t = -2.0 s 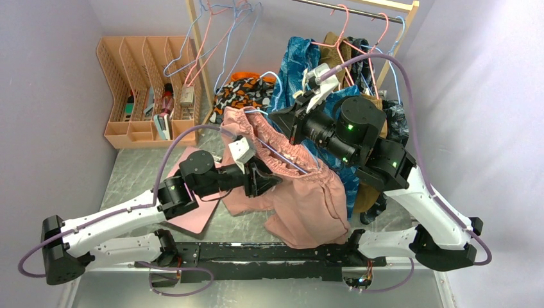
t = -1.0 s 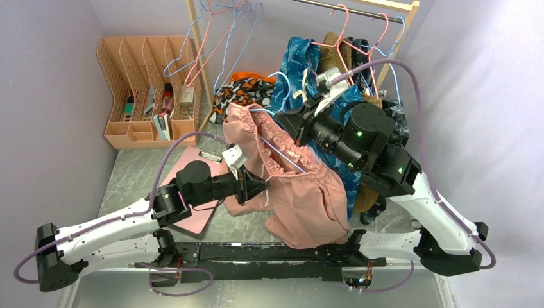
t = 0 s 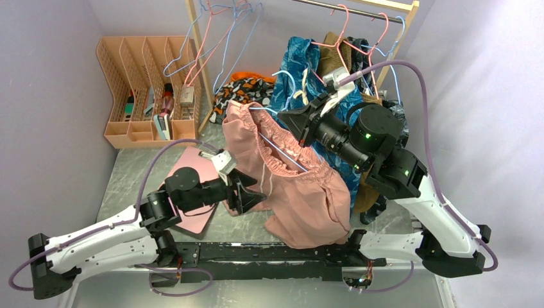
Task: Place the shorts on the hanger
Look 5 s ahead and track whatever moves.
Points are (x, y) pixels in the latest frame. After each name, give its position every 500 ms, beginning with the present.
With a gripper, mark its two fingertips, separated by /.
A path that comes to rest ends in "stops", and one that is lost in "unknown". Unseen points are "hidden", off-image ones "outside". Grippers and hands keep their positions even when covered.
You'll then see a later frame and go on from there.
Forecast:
robot's left gripper: (257, 181)/(266, 196) (255, 165)/(269, 187) (268, 166)/(277, 180) (277, 175)/(277, 175) (269, 187)/(269, 187) (265, 195)/(265, 195) (266, 198)/(266, 198) (266, 186)/(272, 201) (235, 148)/(244, 172) (248, 150)/(255, 179) (267, 160)/(266, 190)

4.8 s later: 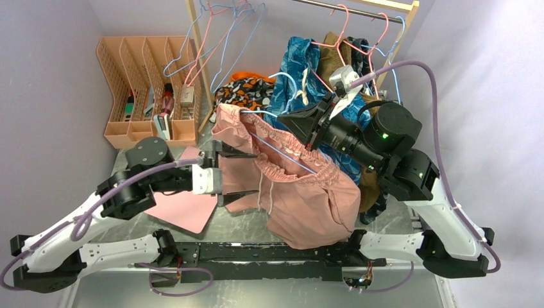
pink shorts: (291, 181) (292, 182) (292, 183) (291, 183) (290, 183) (291, 183) (266, 165) (277, 184) (285, 191) (287, 195) (286, 196)
light blue wire hanger: (281, 134) (280, 136) (280, 138) (280, 138) (279, 139) (279, 140) (290, 125) (272, 138) (276, 147) (275, 151) (273, 153)
robot's left gripper: (259, 158)/(260, 190) (271, 164)/(269, 190) (277, 173)/(276, 178) (275, 152)/(275, 153) (279, 164)/(280, 166) (255, 146)/(260, 184) (88, 117)/(124, 178) (204, 114)/(221, 165) (258, 116)/(267, 151) (267, 124)/(271, 140) (266, 127)/(266, 128)
robot's right gripper: (279, 115)/(279, 115) (278, 117)/(278, 117) (277, 119)/(277, 119) (277, 118)/(277, 118) (272, 121)/(272, 121) (274, 121)/(274, 121) (292, 101)/(292, 101) (265, 119)/(265, 119) (273, 129)/(273, 129) (269, 134)/(269, 134) (265, 136)/(267, 134)

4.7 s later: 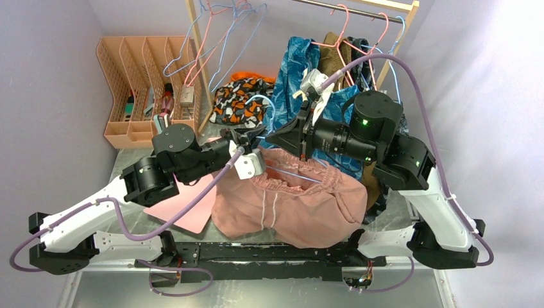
pink shorts: (286, 196) (286, 196) (285, 196) (283, 197) (286, 196) (288, 196) (284, 191) (284, 169) (286, 147) (278, 140) (273, 137)
light blue wire hanger: (274, 152) (273, 153) (273, 154) (278, 159) (294, 159) (302, 156) (294, 145) (296, 120) (302, 94) (289, 89) (287, 80)
robot's left gripper: (267, 129)/(267, 129) (266, 128)/(267, 129) (267, 128)/(267, 129) (256, 109)/(271, 143) (193, 120)/(222, 148) (203, 151)/(229, 168) (198, 141)/(223, 144) (184, 140)/(209, 140) (170, 147)/(197, 145) (166, 149)/(193, 146) (165, 149)/(192, 146)
robot's right gripper: (267, 136)/(267, 136) (266, 138)/(272, 130) (266, 137)/(271, 131) (270, 140)/(270, 140) (299, 138)/(299, 138) (306, 139)/(306, 139) (291, 133)/(291, 133) (282, 79)/(282, 79) (306, 73)/(306, 73) (309, 63)/(309, 63) (282, 66)/(282, 66)

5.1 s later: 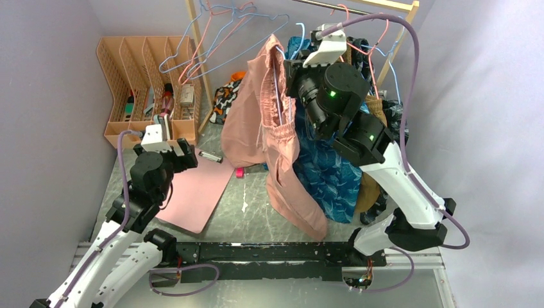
pink shorts: (272, 138) (274, 137) (276, 135) (276, 131) (277, 130) (277, 131) (274, 138) (266, 155) (264, 166) stops
light blue wire hanger: (286, 77) (290, 71) (294, 65) (296, 59) (297, 57) (299, 59) (292, 73) (271, 101) (259, 111) stops
robot's left gripper: (165, 149)/(191, 146) (165, 149)/(191, 146) (168, 149)/(194, 146) (169, 149)/(195, 147) (169, 148)/(195, 146) (169, 148)/(195, 146) (176, 100)/(202, 106) (196, 94)/(220, 112) (220, 99)/(238, 119) (241, 103)/(263, 126) (236, 109)/(260, 129)
robot's right gripper: (288, 60)/(288, 60) (305, 48)/(305, 48) (302, 50)/(302, 50) (308, 38)/(308, 38) (305, 40)/(305, 40) (313, 25)/(313, 25) (297, 51)/(297, 51) (274, 76)/(274, 76) (270, 78)/(270, 78) stops

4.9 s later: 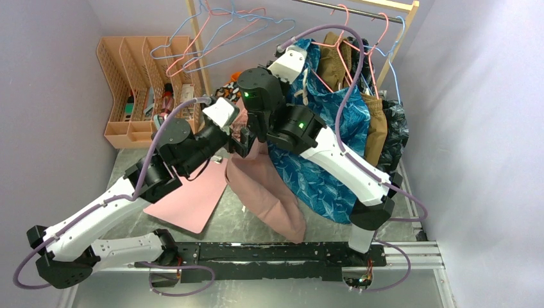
pink shorts: (262, 167) (261, 168) (260, 169) (259, 168) (258, 169) (257, 169) (255, 167) (254, 161) (246, 149) (237, 134) (227, 120)
light blue wire hanger: (258, 111) (255, 111) (253, 110) (252, 109) (251, 109) (250, 109) (248, 101) (245, 89) (243, 76) (241, 64) (239, 51)
robot's left gripper: (236, 108)/(260, 128) (233, 120)/(254, 136) (231, 125)/(250, 135) (242, 129)/(244, 130) (238, 129)/(241, 131) (235, 130)/(244, 135) (232, 133)/(233, 134) (229, 129)/(230, 129) (225, 126)/(226, 126) (200, 93)/(201, 93) (218, 100)/(219, 101)
robot's right gripper: (269, 75)/(269, 75) (265, 77)/(265, 77) (264, 75)/(264, 75) (261, 76)/(261, 76) (259, 77)/(259, 77) (259, 76)/(259, 76) (252, 78)/(255, 79) (242, 77)/(256, 81) (227, 82)/(260, 85) (295, 105)/(324, 98) (281, 137)/(310, 126)

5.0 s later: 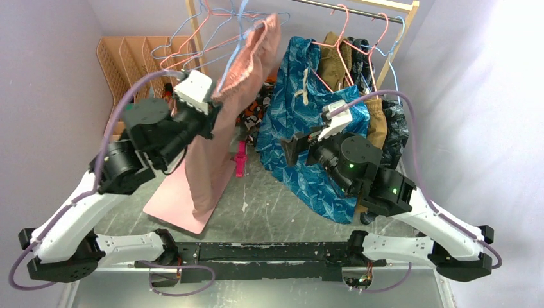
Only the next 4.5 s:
pink shorts: (226, 118) (235, 117) (243, 112) (251, 92) (258, 101) (265, 110) (267, 111) (266, 111) (264, 111) (267, 115)
light blue wire hanger: (239, 49) (251, 56) (257, 50) (256, 30) (269, 36) (282, 43) (288, 41) (289, 39) (289, 37) (295, 42)
robot's left gripper: (221, 103)/(222, 103) (227, 104)/(228, 104) (240, 93)/(241, 93) (241, 71)/(242, 72) (252, 84)/(253, 85) (262, 87)/(262, 87) (266, 83)/(267, 83) (262, 75)/(263, 76) (267, 77)/(268, 77) (279, 85)/(280, 85)
robot's right gripper: (281, 138)/(310, 127) (298, 143)/(326, 131) (300, 150)/(328, 139) (307, 150)/(334, 141) (307, 151)/(334, 142) (308, 153)/(334, 146) (302, 157)/(328, 149) (298, 159)/(323, 151) stops

